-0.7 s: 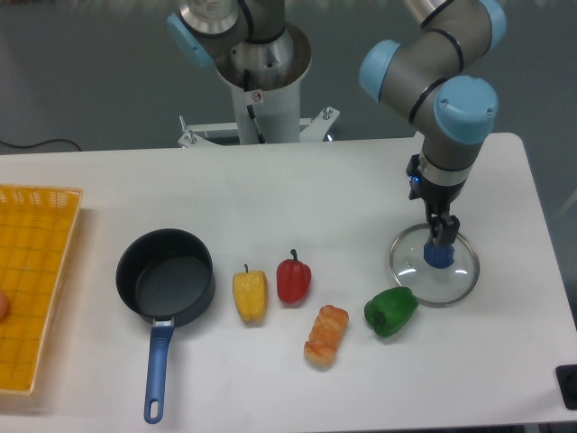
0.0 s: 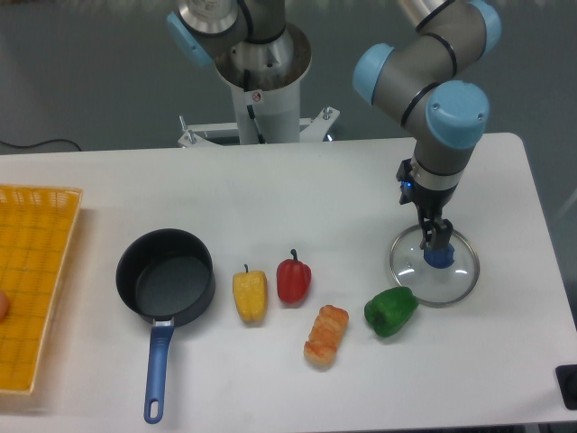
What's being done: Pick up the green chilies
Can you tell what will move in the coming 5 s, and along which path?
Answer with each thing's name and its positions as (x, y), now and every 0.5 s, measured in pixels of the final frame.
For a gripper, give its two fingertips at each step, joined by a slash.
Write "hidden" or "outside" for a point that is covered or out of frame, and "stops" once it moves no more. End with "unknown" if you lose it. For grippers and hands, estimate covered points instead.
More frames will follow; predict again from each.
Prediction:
green pepper: (390, 311) (390, 311) (390, 311) (390, 311) (390, 311) (390, 311) (390, 311) (390, 312) (389, 306) (388, 299) (388, 293)
gripper: (423, 245)/(405, 204) (421, 248)/(392, 211) (421, 275)/(386, 241) (432, 307)/(395, 273) (430, 311)/(394, 277) (421, 310)/(387, 276) (417, 318)/(382, 284) (411, 322)/(377, 290) (400, 315)/(384, 300) (401, 311)/(386, 297) (399, 293)/(385, 279)

